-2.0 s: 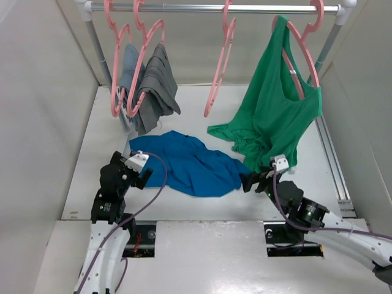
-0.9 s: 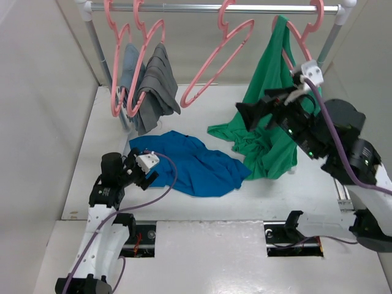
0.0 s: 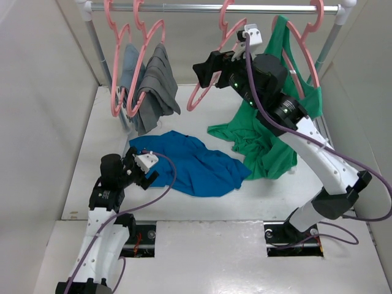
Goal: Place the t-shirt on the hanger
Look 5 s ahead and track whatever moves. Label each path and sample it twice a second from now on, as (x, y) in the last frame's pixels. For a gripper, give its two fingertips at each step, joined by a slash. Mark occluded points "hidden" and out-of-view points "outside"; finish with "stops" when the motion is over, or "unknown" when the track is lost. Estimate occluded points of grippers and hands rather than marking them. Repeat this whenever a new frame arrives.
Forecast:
pink plastic hanger: (219, 58) (231, 40) (222, 27) (205, 63) (200, 114) (199, 146) (195, 160) (195, 161) (197, 161) stops
robot's left gripper: (142, 157)/(156, 173) (142, 157)/(156, 173) (143, 157)/(156, 173) (148, 147)/(161, 167) (152, 135)/(165, 158) (163, 124)/(172, 150) (183, 127)/(186, 150) (191, 147)/(191, 150) (190, 149)/(190, 151) (191, 151)/(191, 154) (191, 154)/(190, 156)
robot's right gripper: (194, 65)/(217, 59) (204, 79)/(210, 77) (216, 77)/(219, 76) (212, 107)/(214, 105) (222, 150)/(222, 148) (227, 180)/(227, 178) (224, 188)/(225, 186) (223, 188)/(224, 185) (224, 184)/(225, 182) (223, 177)/(228, 161) (201, 177)/(206, 152)

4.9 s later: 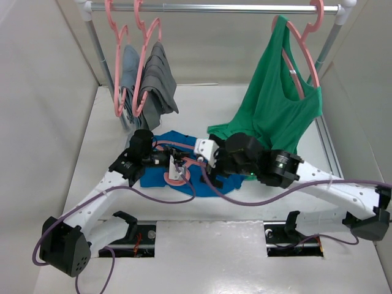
pink plastic hanger: (199, 160) (198, 160) (200, 162) (243, 149) (242, 148) (238, 142) (241, 140) (235, 141) (232, 140) (231, 139) (236, 152)
blue t-shirt: (189, 164) (189, 164) (189, 164) (189, 164) (189, 164) (189, 166) (189, 173) stops
robot's left gripper: (191, 154)/(190, 156) (189, 151)/(189, 153) (188, 135)/(189, 160) (180, 135)/(189, 159) (181, 146)/(188, 163) (188, 170)/(186, 178) (181, 193)/(175, 199) (182, 146)/(187, 152) (170, 144)/(178, 148) (171, 144)/(172, 145) (180, 144)/(182, 144)
robot's right gripper: (202, 176)/(208, 151) (200, 158)/(200, 158) (202, 161)/(203, 160) (241, 145)/(241, 144) (239, 145)/(239, 144) (236, 136)/(237, 135) (241, 135)/(242, 134) (232, 137)/(233, 136) (228, 134)/(229, 133) (229, 133)/(230, 132) (237, 149)/(237, 148)

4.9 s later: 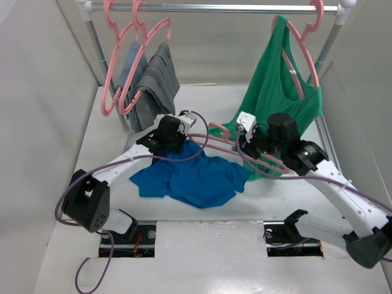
pink plastic hanger: (236, 150) (234, 162) (227, 163) (222, 164) (217, 170) (216, 172) (217, 168) (219, 168) (217, 167) (215, 163) (214, 166)
blue t-shirt: (189, 175) (189, 175) (189, 175) (188, 176) (184, 175) (182, 175) stops
robot's left gripper: (180, 144)/(181, 144) (180, 147)/(181, 147) (185, 148)/(186, 149) (195, 144)/(196, 145) (195, 153)/(198, 165) (182, 141)/(188, 168) (183, 139)/(189, 166) (183, 157)/(188, 175) (173, 144)/(185, 169) (168, 135)/(183, 158) (174, 151)/(181, 166)
robot's right gripper: (235, 146)/(236, 145) (234, 161)/(235, 160) (227, 159)/(227, 158) (221, 162)/(221, 161) (215, 169)/(215, 168) (214, 170)/(215, 169) (218, 164)/(218, 163) (219, 167)/(219, 166) (216, 162)/(217, 161) stops

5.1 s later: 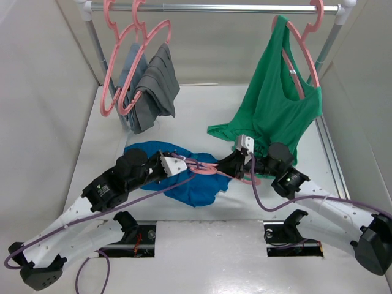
pink plastic hanger: (214, 168) (212, 166) (212, 163) (216, 162) (220, 160) (223, 158) (222, 157) (222, 156) (222, 156) (222, 160) (218, 165)
robot's left gripper: (174, 158)/(176, 162) (167, 140)/(180, 165) (163, 133)/(178, 157) (160, 131)/(174, 155) (156, 129)/(171, 151) (153, 129)/(170, 150) (166, 142)/(177, 158) (173, 154)/(183, 165) (177, 156)/(178, 157) (157, 130)/(158, 131) (163, 137)/(163, 138)
robot's right gripper: (213, 165)/(213, 164) (213, 160)/(213, 159) (211, 158)/(211, 157) (216, 159)/(216, 158) (221, 158)/(221, 157) (222, 156)/(222, 155) (223, 154)/(223, 153) (223, 153)/(223, 152) (223, 153)/(223, 152) (223, 161)/(223, 160) (221, 161)/(222, 160)

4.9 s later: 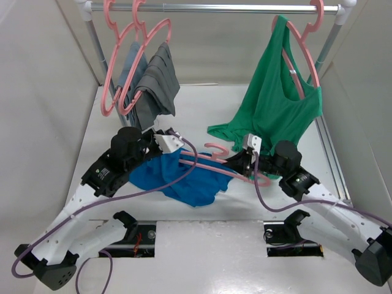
pink plastic hanger: (219, 165) (217, 164) (215, 162) (216, 161) (215, 161) (212, 159) (198, 147) (190, 139) (190, 128) (189, 127) (187, 128)
robot's left gripper: (160, 134)/(161, 135) (168, 120)/(168, 122) (177, 132)/(178, 133) (166, 122)/(175, 148) (183, 132)/(185, 162) (184, 148)/(184, 157) (169, 150)/(173, 157) (162, 138)/(169, 144) (164, 134)/(171, 138) (164, 132)/(171, 136) (164, 131)/(171, 135)
robot's right gripper: (221, 164)/(221, 162) (218, 163)/(218, 162) (214, 159)/(215, 158) (217, 159)/(217, 158) (214, 161)/(215, 160) (214, 161)/(214, 160) (218, 129)/(237, 111) (208, 155)/(224, 141) (192, 151)/(207, 141) (187, 148)/(199, 142) (189, 148)/(204, 142)

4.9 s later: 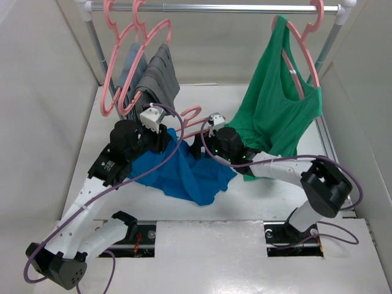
pink plastic hanger: (188, 129) (181, 124) (186, 121) (187, 121) (188, 121) (188, 122) (187, 126) (187, 140) (191, 143) (192, 147) (190, 148)
robot's left gripper: (164, 131)/(171, 135) (160, 127)/(167, 130) (164, 125)/(171, 127) (166, 124)/(172, 127) (165, 124)/(172, 127) (165, 124)/(171, 127) (161, 126)/(167, 130) (152, 142)/(158, 148) (149, 145)/(154, 151) (163, 145)/(167, 151) (171, 143)/(172, 144)
robot's right gripper: (188, 149)/(202, 143) (195, 140)/(210, 134) (190, 146)/(204, 141) (189, 148)/(200, 145) (185, 143)/(195, 140) (185, 147)/(191, 145) (203, 144)/(203, 144) (224, 133)/(224, 133) (228, 133)/(228, 133) (204, 147)/(210, 133) (208, 163)/(212, 142)

